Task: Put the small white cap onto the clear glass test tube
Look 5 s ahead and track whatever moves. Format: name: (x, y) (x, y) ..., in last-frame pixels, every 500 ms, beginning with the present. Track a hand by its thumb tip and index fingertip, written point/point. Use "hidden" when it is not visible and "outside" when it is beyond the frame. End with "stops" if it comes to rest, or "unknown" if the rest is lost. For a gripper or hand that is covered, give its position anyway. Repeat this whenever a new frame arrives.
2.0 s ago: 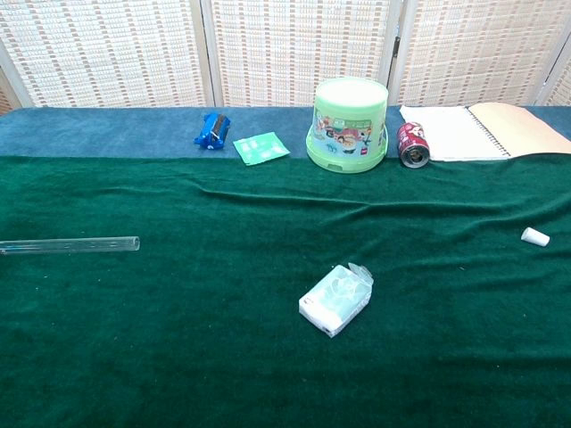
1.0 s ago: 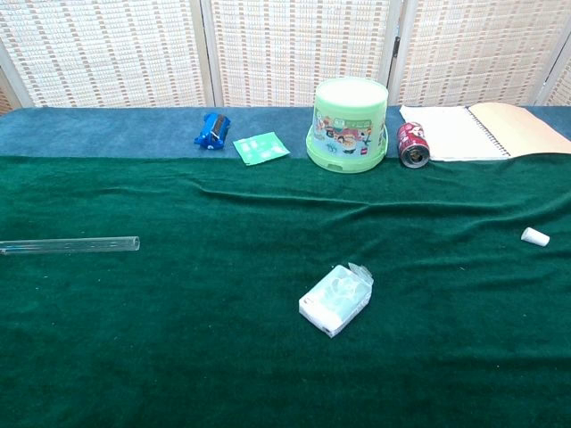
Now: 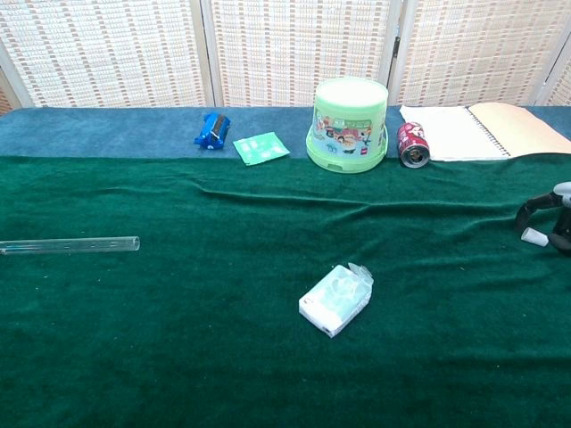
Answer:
small white cap: (535, 236) (557, 242) (558, 241) (558, 241) (558, 241) (558, 241) (558, 241) (558, 241) (550, 221) (544, 179) hidden
right hand: (551, 237)/(519, 231) (569, 243)/(556, 232) outside outside (569, 218)/(560, 204) (569, 241)/(553, 229) (567, 244)/(549, 235) (564, 243)/(550, 235) (557, 221)/(543, 212) (554, 179)/(538, 169) outside

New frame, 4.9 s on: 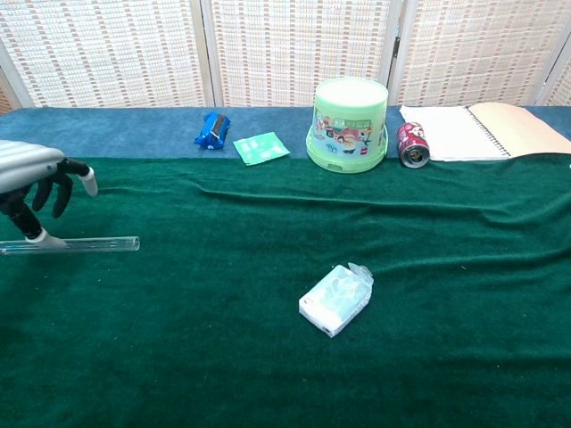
small white cap: hidden hidden (569, 184) (569, 182) (552, 152) (445, 89) (345, 74) (299, 82) (292, 91) (294, 101) (291, 111)
clear glass test tube: (69, 245) (69, 245) (69, 245) (69, 242) (98, 221) (168, 192) (225, 186) (252, 185) (259, 185) (259, 188) (262, 193)
left hand: (64, 244)/(94, 193) (77, 249)/(91, 219) (87, 251)/(90, 235) (88, 246)/(92, 233) (109, 222)/(113, 208) (169, 188)/(173, 176) (226, 181)/(229, 171) (252, 180)/(255, 169) (257, 180)/(262, 170) (258, 183)/(262, 172) (261, 187)/(265, 176)
right hand: outside outside outside outside (558, 143)/(540, 133) (461, 88)/(441, 77) (360, 72)/(338, 63) (313, 80)/(291, 71) (304, 88)/(283, 80) (305, 98)/(285, 90) (302, 107)/(281, 99)

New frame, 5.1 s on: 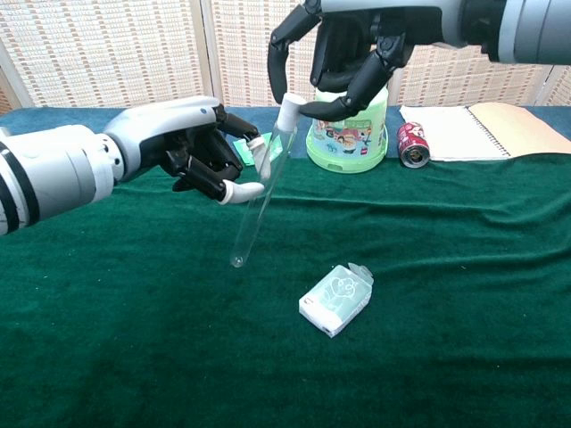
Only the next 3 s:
small white cap: (290, 112) (288, 127) (289, 132) (281, 132) (228, 131) (186, 184) (195, 230)
clear glass test tube: (262, 194) (263, 197) (260, 201) (261, 204) (203, 190) (143, 205) (137, 230)
left hand: (261, 188)/(265, 177) (263, 190)/(267, 179) (260, 192)/(264, 182) (260, 195)/(262, 186) (203, 184)/(207, 172) (146, 205)/(153, 191) (147, 232)/(156, 217)
right hand: (302, 109)/(280, 101) (298, 124)/(279, 116) (300, 129)/(280, 121) (302, 135)/(244, 78) (362, 88)/(302, 8) (477, 103)/(425, 17) (532, 126)/(486, 44)

